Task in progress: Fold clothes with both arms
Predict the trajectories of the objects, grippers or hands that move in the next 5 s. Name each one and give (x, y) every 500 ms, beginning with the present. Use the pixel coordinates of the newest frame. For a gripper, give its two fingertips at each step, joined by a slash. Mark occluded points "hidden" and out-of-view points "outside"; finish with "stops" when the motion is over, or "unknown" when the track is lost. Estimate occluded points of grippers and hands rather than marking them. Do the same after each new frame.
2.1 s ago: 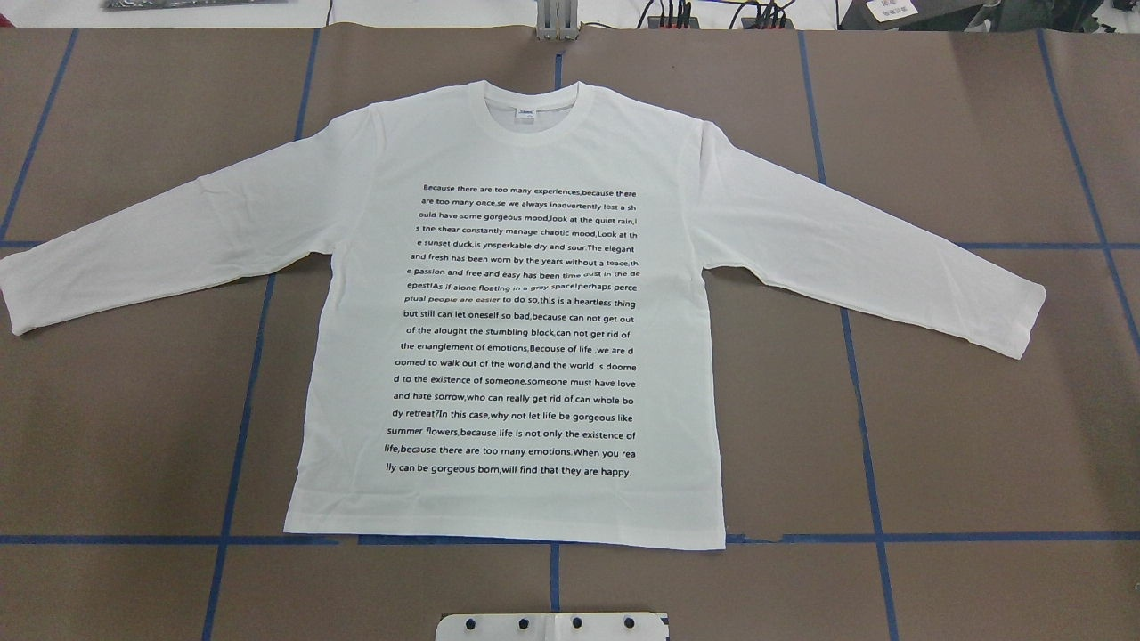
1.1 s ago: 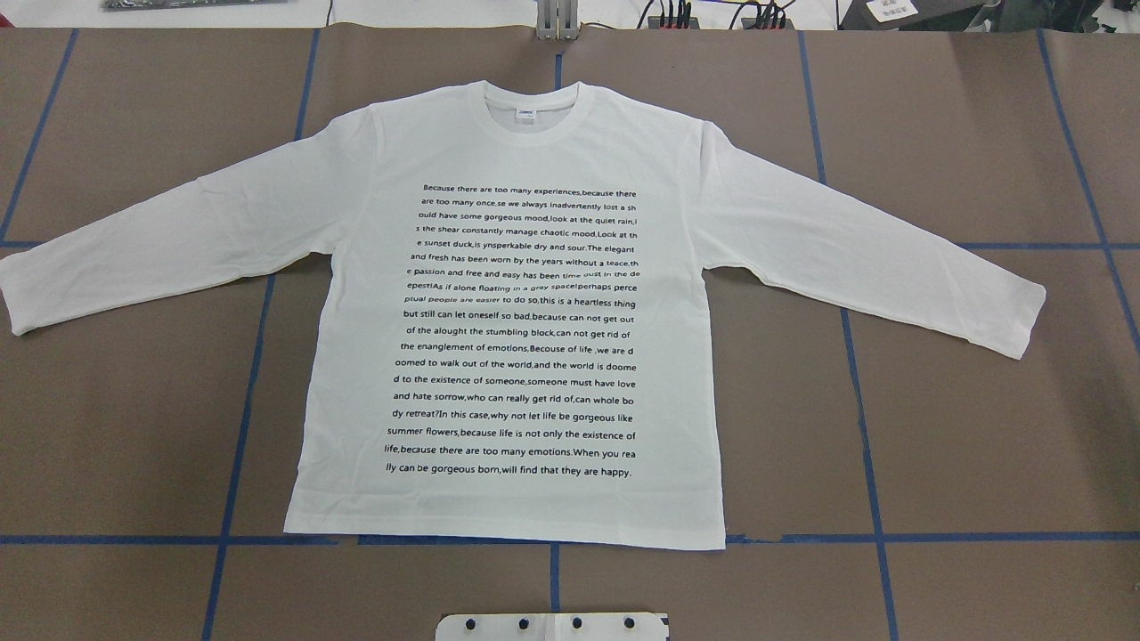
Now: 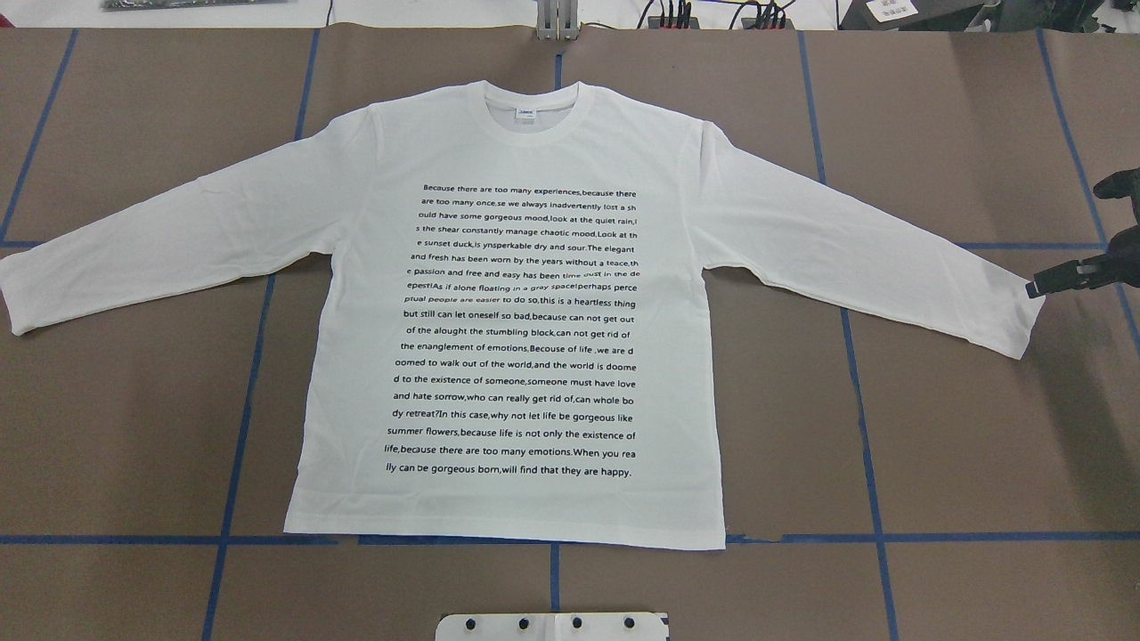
white long-sleeve printed shirt: (515, 303) (515, 303) (515, 303) (515, 303) (515, 303) (515, 303) (508, 302) (498, 300) (487, 300) (474, 302) (468, 305)
robot's right gripper: (1030, 292)/(1086, 283) (1013, 305)/(1065, 298) (1008, 314)/(1058, 306) (1007, 314)/(1050, 308) (1008, 302)/(1025, 299) (1017, 286)/(1018, 285) (1001, 259)/(1002, 259) (906, 182)/(907, 182) (728, 132)/(729, 132) (532, 117)/(533, 118) (441, 147)/(443, 147)

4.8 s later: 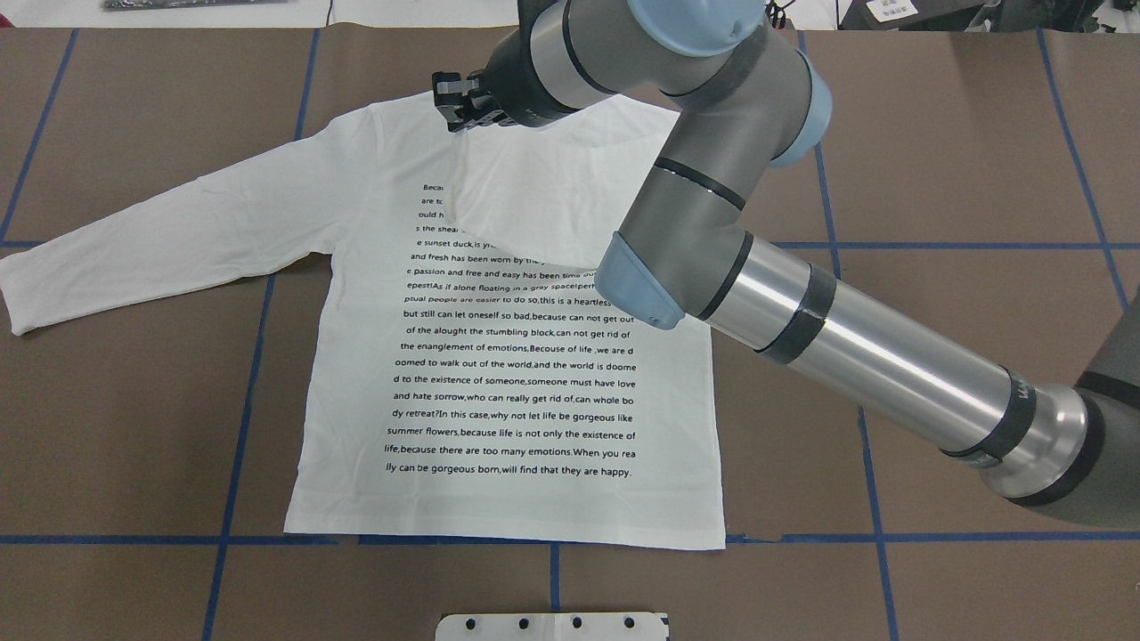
robot's left gripper: outside outside outside outside outside outside outside outside outside outside/(13, 253) outside/(6, 269)
robot's right gripper: (453, 125)/(454, 125) (430, 181)/(431, 181) (408, 184)/(410, 184) (378, 197)/(379, 197) (335, 209)/(382, 205) (329, 204)/(403, 203) (449, 191)/(527, 193) (640, 173)/(717, 172) (811, 161)/(884, 150) (848, 176)/(919, 163) (855, 188)/(924, 176)

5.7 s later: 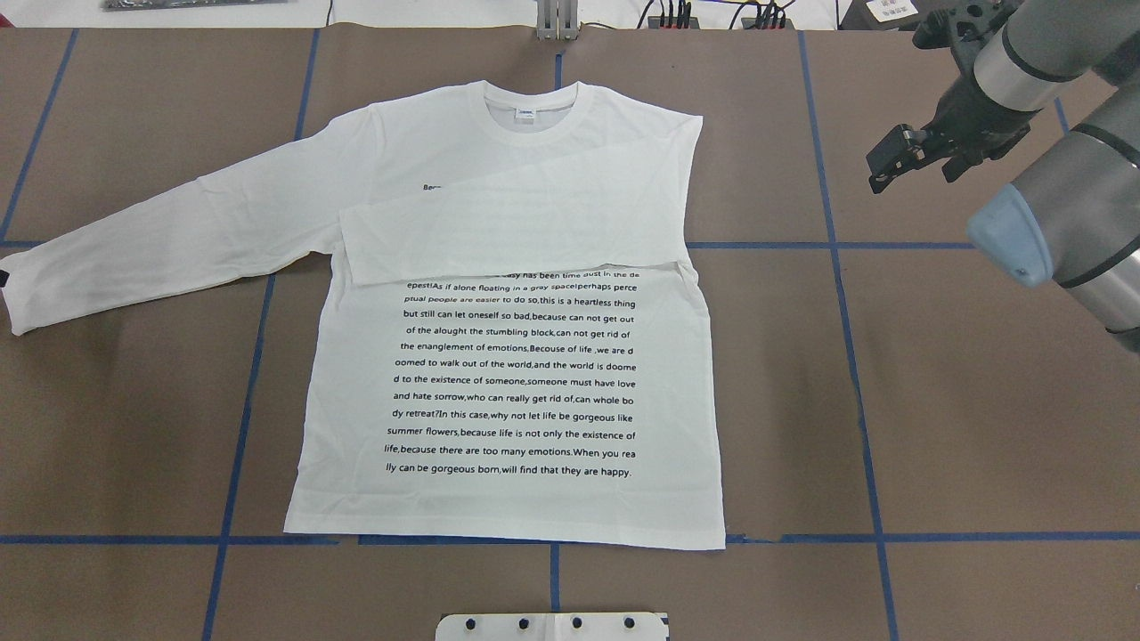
robot's left gripper: outside outside/(8, 270) outside/(17, 274) outside/(30, 284) outside/(27, 288) outside/(25, 290) outside/(25, 284) (12, 277)/(21, 278) (23, 270)/(24, 270) (79, 225)/(80, 225) (173, 186)/(174, 186)
robot's right gripper: (873, 189)/(941, 178) (874, 188)/(942, 177) (875, 188)/(942, 177) (875, 188)/(942, 178) (874, 188)/(942, 177) (874, 188)/(941, 177) (874, 189)/(941, 178) (876, 189)/(943, 179) (878, 192)/(945, 182) (886, 191)/(953, 182) (904, 197)/(972, 189)

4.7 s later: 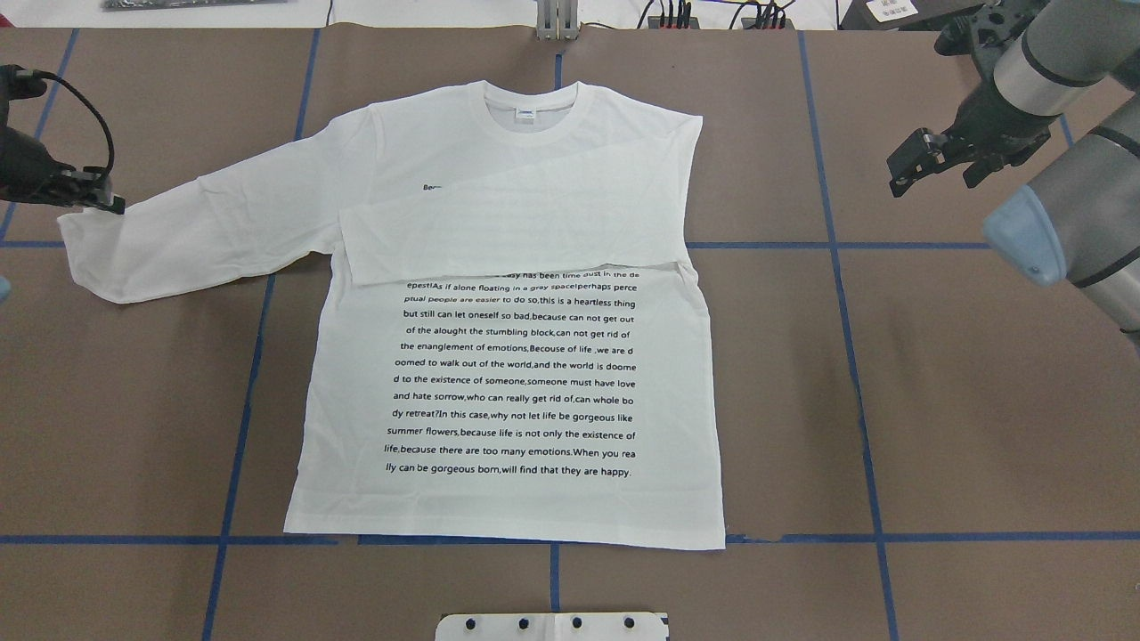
white long-sleeve printed shirt: (476, 306) (484, 307) (503, 310) (513, 316) stops
robot's left gripper: (114, 210)/(115, 210) (193, 177)/(194, 177) (353, 158)/(354, 157) (538, 102)/(539, 101) (611, 175)/(612, 174) (663, 232)/(664, 232) (713, 258)/(745, 237) (672, 255)/(730, 215) (604, 234)/(664, 208) (481, 228)/(543, 212) (365, 263)/(432, 258)
robot's right gripper: (893, 192)/(961, 183) (909, 198)/(978, 190) (969, 195)/(1039, 187) (1032, 207)/(1102, 197) (1037, 211)/(1107, 202) (1036, 213)/(1106, 205) (1035, 213)/(1105, 205) (1027, 211)/(1096, 203) (981, 207)/(1047, 204) (869, 243)/(933, 246) (765, 330)/(832, 336)

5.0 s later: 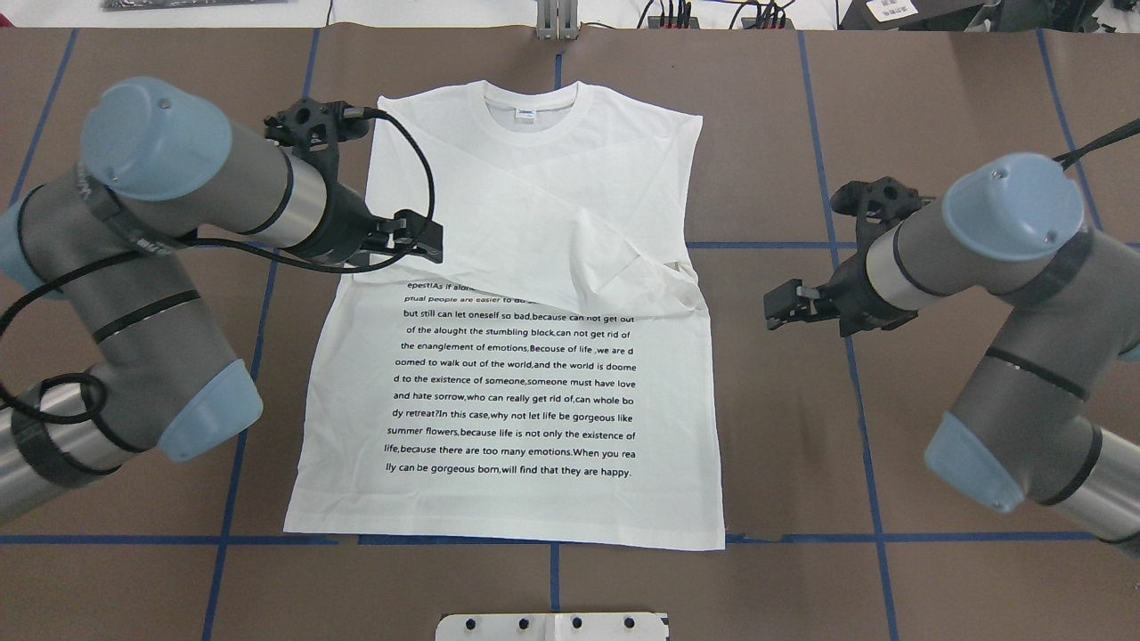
robot's left gripper: (375, 259)/(442, 253) (294, 299)/(362, 299) (286, 307)/(353, 309) (290, 306)/(358, 309) (291, 306)/(359, 309) (290, 306)/(358, 309) (291, 306)/(358, 308) (291, 306)/(358, 308) (291, 306)/(358, 308) (276, 319)/(344, 320) (277, 437)/(346, 432)
robot's right gripper: (774, 320)/(841, 325) (710, 448)/(782, 453) (666, 528)/(740, 530) (669, 523)/(740, 525) (676, 526)/(742, 529) (687, 531)/(731, 533) (693, 536)/(728, 538) (696, 537)/(728, 539) (707, 542)/(713, 542) (696, 530)/(699, 531) (684, 505)/(686, 505)

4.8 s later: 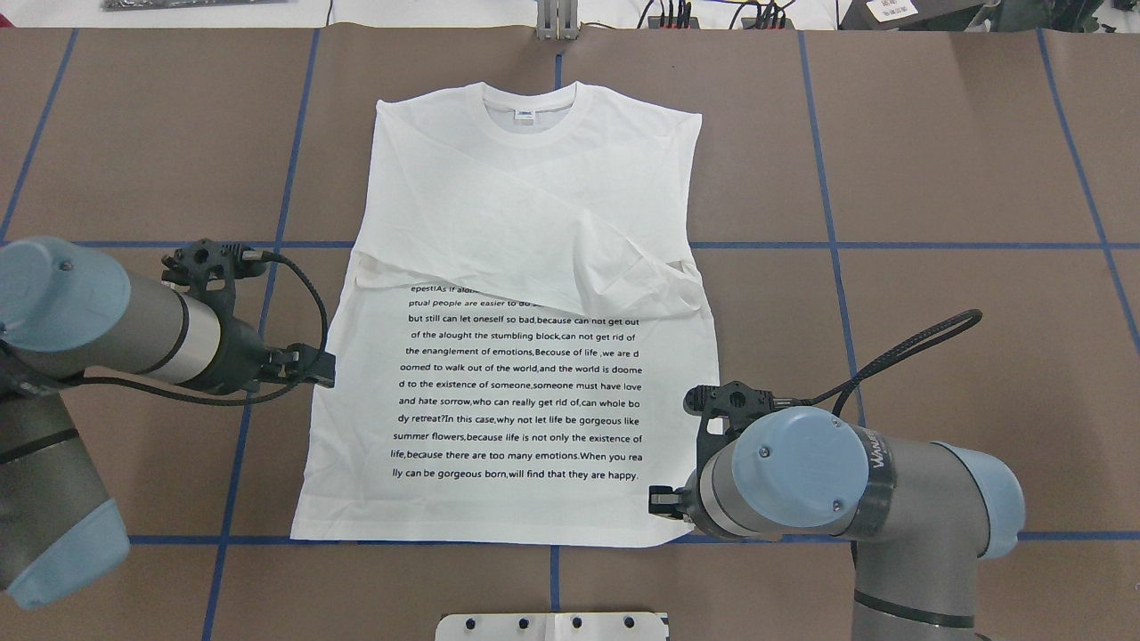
white long-sleeve printed shirt: (520, 322) (520, 322) (520, 322) (520, 322) (520, 321) (520, 321) (520, 320) (520, 320) (518, 319) (517, 327) (515, 369)
robot's left gripper: (263, 384)/(332, 381) (300, 500)/(369, 491) (291, 517)/(360, 507) (282, 520)/(345, 511) (284, 520)/(340, 512) (286, 518)/(330, 512) (288, 519)/(330, 513) (306, 519)/(323, 516) (319, 521)/(321, 520) (313, 544)/(316, 543) (307, 581)/(311, 580)
robot's right gripper: (688, 515)/(691, 515) (683, 493)/(685, 494) (684, 489)/(687, 490) (685, 486)/(687, 487) (686, 481)/(689, 481) (687, 478)/(690, 479) (689, 476)/(691, 476) (690, 473)/(693, 473) (693, 461)/(696, 462) (712, 460)/(715, 460) (753, 502)/(756, 502)

